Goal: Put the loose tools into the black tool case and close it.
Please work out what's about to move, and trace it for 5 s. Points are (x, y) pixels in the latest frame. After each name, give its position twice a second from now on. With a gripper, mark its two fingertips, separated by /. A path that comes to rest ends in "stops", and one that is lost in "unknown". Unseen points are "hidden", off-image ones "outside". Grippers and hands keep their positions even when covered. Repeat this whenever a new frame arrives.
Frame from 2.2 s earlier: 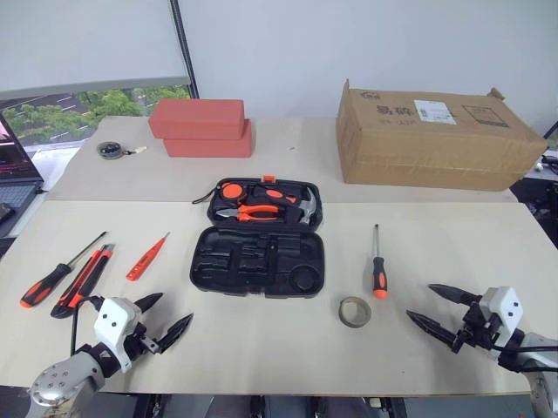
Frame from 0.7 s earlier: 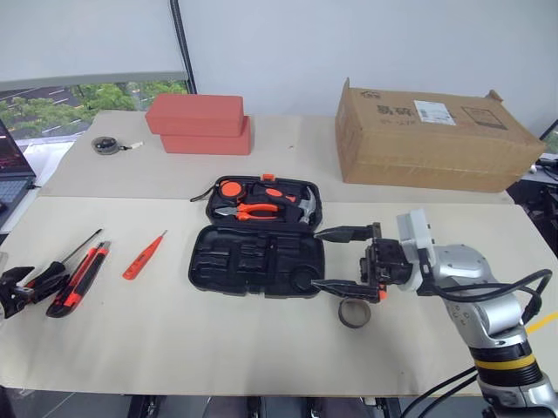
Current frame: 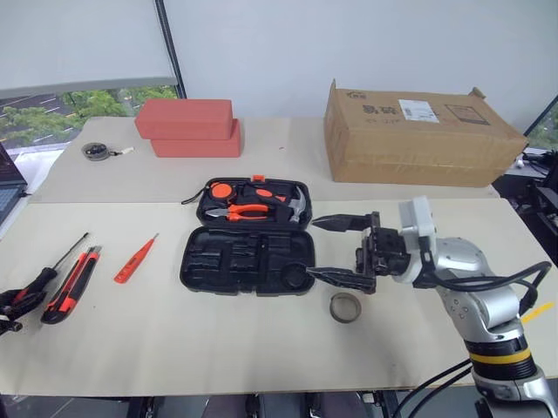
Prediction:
black and orange Phillips screwdriver: (43, 275) (48, 232) (165, 223) (251, 228) (251, 233) (251, 234) stops
black and orange flathead screwdriver: (367, 262) (375, 265) stops
orange voltage tester pen: (135, 260) (143, 253) (143, 254) (143, 255) (146, 254) stops
orange and black utility knife: (71, 286) (79, 277) (79, 277) (78, 278) (81, 277) (82, 276) (82, 276) (83, 277) (85, 275) stops
black tool case: (249, 238) (257, 237) (256, 237) (256, 237) (258, 237) stops
left gripper: (28, 291)/(47, 293) (36, 245)/(53, 248) (150, 225)/(155, 234) (234, 221)/(230, 234) (234, 224)/(230, 237) (235, 224)/(232, 239) (239, 205)/(238, 223) (248, 192)/(250, 203) (260, 219)/(259, 223) (263, 229)/(262, 232) (264, 227)/(263, 230)
right gripper: (311, 223)/(305, 270) (313, 216)/(307, 263) (343, 221)/(330, 261) (374, 232)/(354, 265) (388, 240)/(363, 272) (385, 238)/(361, 270) (382, 241)/(360, 272) (383, 247)/(360, 278) (383, 251)/(360, 281) (388, 251)/(363, 279) (400, 252)/(370, 272)

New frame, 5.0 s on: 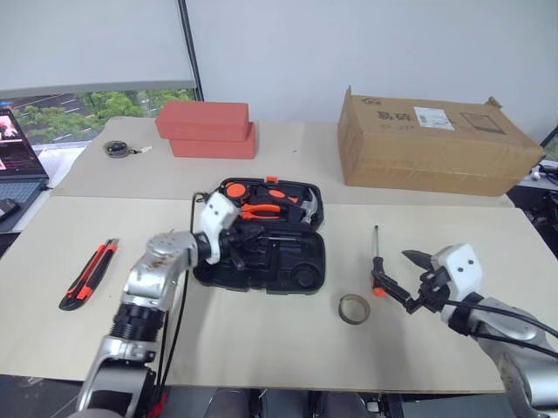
black and orange Phillips screwdriver: (252, 238) (251, 238) (250, 238) (244, 238) stops
black and orange flathead screwdriver: (378, 265) (378, 264) (381, 256) (306, 205) (265, 237) (263, 246) (264, 249) stops
orange voltage tester pen: (150, 253) (147, 257) (146, 257) (138, 259) (138, 259) (138, 259) (138, 259) (136, 259) (136, 259) (138, 258) (147, 237)
orange and black utility knife: (89, 275) (84, 278) (83, 278) (74, 283) (75, 283) (74, 283) (74, 283) (72, 284) (73, 283) (74, 282) (76, 280)
black tool case: (261, 238) (258, 239) (258, 238) (252, 238) stops
left gripper: (264, 226)/(263, 230) (249, 215)/(249, 246) (253, 234)/(245, 276) (213, 226)/(224, 264) (172, 238)/(192, 272) (169, 239)/(189, 271) (170, 237)/(190, 269) (154, 241)/(179, 267) (118, 250)/(150, 264) (122, 258)/(145, 264) (140, 241)/(152, 245)
right gripper: (401, 252)/(371, 272) (392, 253)/(368, 265) (382, 250)/(375, 259) (311, 203)/(306, 210) (271, 233)/(269, 240) (262, 217)/(254, 234) (260, 221)/(253, 236) (260, 233)/(256, 242) (266, 213)/(257, 246) (270, 212)/(262, 251) (277, 209)/(268, 247)

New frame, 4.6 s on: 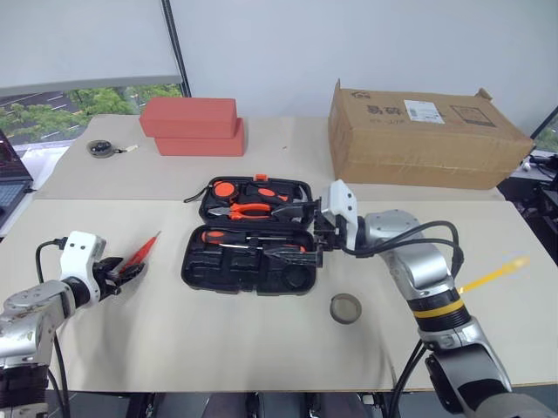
orange voltage tester pen: (138, 258) (148, 234) (180, 240) (211, 246) (230, 250) (229, 252) stops
left gripper: (124, 259)/(145, 264) (143, 239)/(153, 242) (175, 241)/(179, 248) (207, 243)/(206, 253) (227, 240)/(222, 256) (232, 222)/(231, 251) (238, 218)/(241, 248) (237, 246)/(236, 250) (235, 250)/(234, 253) (232, 233)/(232, 238) (149, 225)/(170, 237)
right gripper: (270, 212)/(262, 252) (278, 208)/(269, 246) (293, 212)/(282, 249) (308, 215)/(296, 252) (317, 218)/(304, 255) (316, 219)/(304, 256) (315, 221)/(303, 258) (315, 221)/(302, 259) (313, 223)/(300, 259) (312, 222)/(300, 259) (297, 219)/(288, 258)

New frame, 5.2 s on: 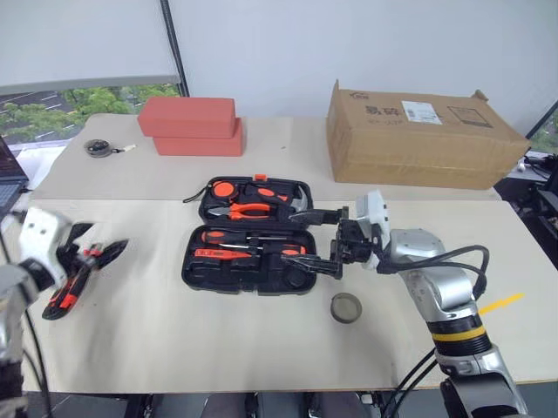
orange voltage tester pen: (225, 254) (231, 253) (229, 253) (229, 253) (228, 253) (228, 253) (229, 253) (230, 253) (232, 252) (236, 251) (237, 251)
orange and black utility knife: (72, 283) (81, 276) (80, 278) (181, 204) (214, 248) (230, 268) (232, 271) (235, 274) (237, 274) stops
left gripper: (94, 224)/(128, 240) (63, 270)/(99, 279) (78, 273)/(99, 277) (181, 198)/(195, 212) (210, 238)/(211, 260) (226, 256)/(222, 278) (235, 259)/(231, 274) (243, 263)/(241, 270) (247, 267)/(245, 272) (250, 270)/(249, 274) (253, 268)/(251, 272)
right gripper: (288, 217)/(280, 257) (282, 213)/(276, 255) (282, 213)/(276, 255) (297, 217)/(292, 256) (316, 229)/(308, 268) (322, 234)/(314, 273) (320, 234)/(312, 273) (317, 233)/(310, 273) (319, 236)/(312, 276) (327, 241)/(319, 281) (331, 244)/(323, 284)

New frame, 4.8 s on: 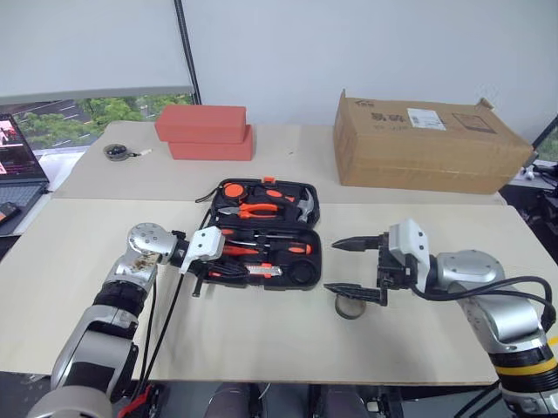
roll of dark tape: (350, 305) (354, 308) (357, 312) (354, 310) (355, 309) (355, 309) (353, 308) (347, 286) (314, 267) (308, 268) (303, 269)
left gripper: (250, 270)/(248, 274) (257, 264)/(255, 269) (263, 259)/(262, 263) (254, 264)/(253, 268) (252, 264)/(250, 268) (255, 258)/(249, 279) (257, 257)/(246, 303) (252, 258)/(247, 302) (244, 253)/(245, 299) (236, 251)/(241, 296) (230, 250)/(237, 293)
right gripper: (331, 245)/(323, 285) (330, 243)/(322, 283) (330, 241)/(321, 282) (329, 241)/(319, 281) (336, 254)/(328, 294) (344, 280)/(340, 321) (348, 303)/(345, 331) (344, 290)/(337, 297) (312, 272)/(307, 280) (301, 256)/(294, 282) (287, 247)/(281, 281)

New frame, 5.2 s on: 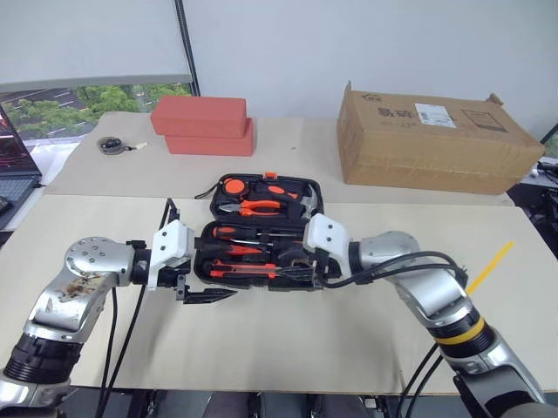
black and orange Phillips screwdriver: (255, 233) (252, 233) (249, 233) (239, 236) (237, 237) (237, 237) (235, 238) (234, 241) (235, 245) (237, 248) (238, 241)
black and orange flathead screwdriver: (276, 246) (274, 245) (272, 245) (263, 247) (262, 247) (262, 247) (260, 248) (259, 250) (262, 252) stops
orange voltage tester pen: (237, 249) (234, 249) (231, 250) (221, 254) (221, 255) (221, 255) (219, 257) (218, 260) (222, 265) (225, 269) (223, 260)
orange and black utility knife: (242, 271) (241, 271) (239, 271) (230, 275) (229, 276) (230, 276) (229, 278) (229, 281) (234, 285) (239, 288) (235, 281)
black tool case: (262, 233) (260, 233) (258, 233) (248, 235) (248, 235) (248, 235) (246, 235) (245, 236) (248, 237) (250, 238) (249, 230)
left gripper: (231, 249)/(238, 292) (219, 225)/(230, 261) (192, 181)/(212, 200) (183, 196)/(207, 200) (187, 199)/(202, 201) (187, 200)/(195, 203) (189, 207)/(200, 208) (192, 210)/(207, 211) (188, 214)/(198, 216) (184, 218)/(190, 221) (186, 209)/(189, 213)
right gripper: (278, 256)/(274, 273) (298, 244)/(291, 249) (318, 199)/(303, 205) (305, 197)/(297, 201) (310, 195)/(302, 200) (310, 195)/(302, 200) (308, 195)/(300, 200) (305, 193)/(298, 199) (306, 192)/(299, 196) (306, 190)/(300, 194) (314, 195)/(310, 199)

